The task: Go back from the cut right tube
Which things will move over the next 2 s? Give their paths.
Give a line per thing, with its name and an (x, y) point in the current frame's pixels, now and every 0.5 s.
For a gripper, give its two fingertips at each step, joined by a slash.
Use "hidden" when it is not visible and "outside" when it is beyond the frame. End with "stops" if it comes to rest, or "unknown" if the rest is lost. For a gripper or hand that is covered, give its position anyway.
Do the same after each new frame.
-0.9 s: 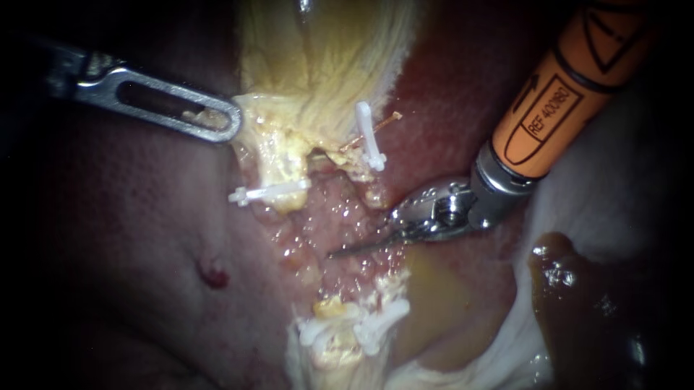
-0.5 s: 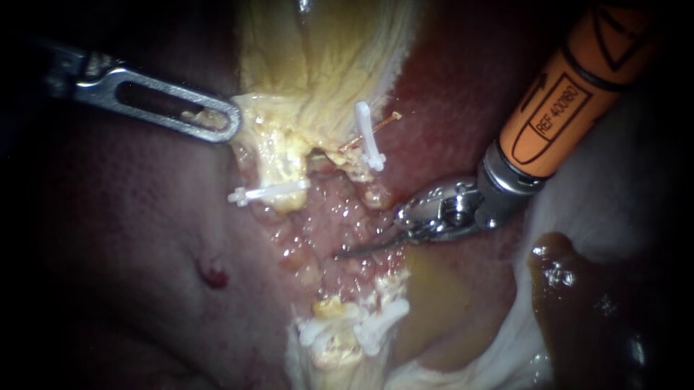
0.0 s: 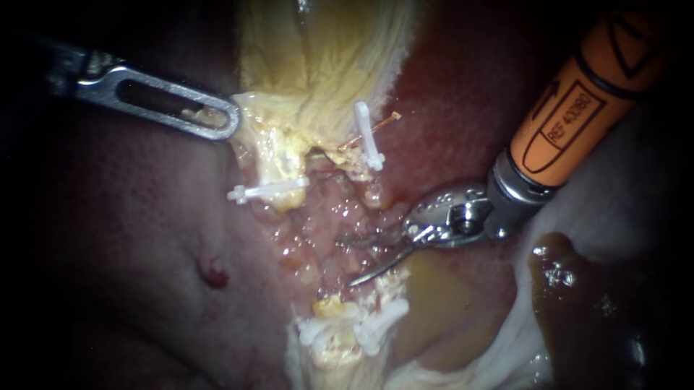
yellow gallbladder with clipped tubes: (320, 89) (320, 89) (320, 89) (331, 94) (340, 98)
left gripper: (239, 118)/(235, 125) (239, 117)/(235, 124) (240, 118)/(237, 124) (266, 134)/(262, 141) (296, 151)/(291, 158)
right gripper (scissors): (339, 242)/(349, 285) (356, 234)/(369, 285) (407, 203)/(417, 262) (428, 192)/(437, 255) (438, 191)/(447, 252)

